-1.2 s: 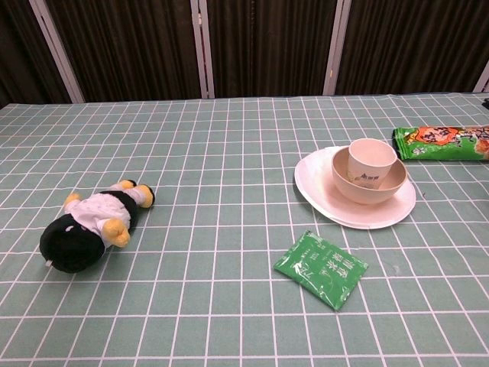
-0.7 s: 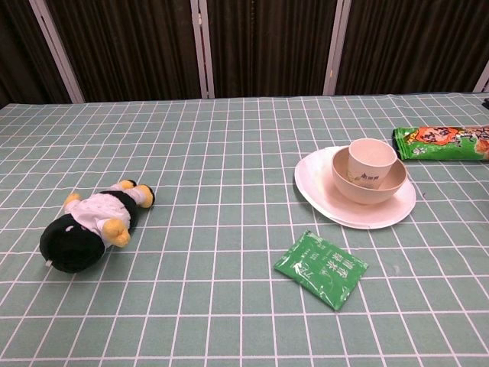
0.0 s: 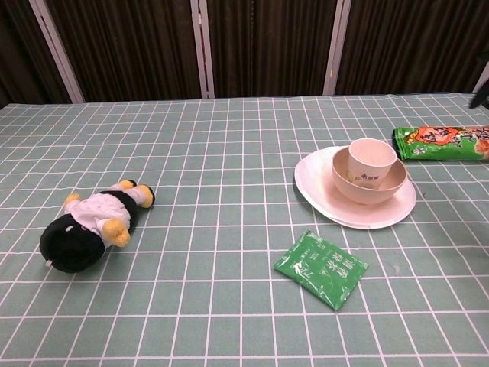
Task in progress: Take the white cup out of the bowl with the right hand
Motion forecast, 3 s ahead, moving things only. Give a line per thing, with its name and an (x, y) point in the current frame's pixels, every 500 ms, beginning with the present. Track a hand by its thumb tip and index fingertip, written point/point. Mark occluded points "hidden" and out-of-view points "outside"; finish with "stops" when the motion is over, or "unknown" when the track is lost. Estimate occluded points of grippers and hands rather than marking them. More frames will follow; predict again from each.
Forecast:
white paper cup: (370, 168) (370, 168) (370, 168) (368, 168) (398, 127) (459, 148) (474, 172)
right robot hand: (487, 141)/(470, 107) (397, 170)/(387, 142) (386, 175)/(381, 154) (377, 171)/(377, 161) (410, 130)/(412, 119) (474, 151)/(475, 140) (487, 178)/(486, 168)

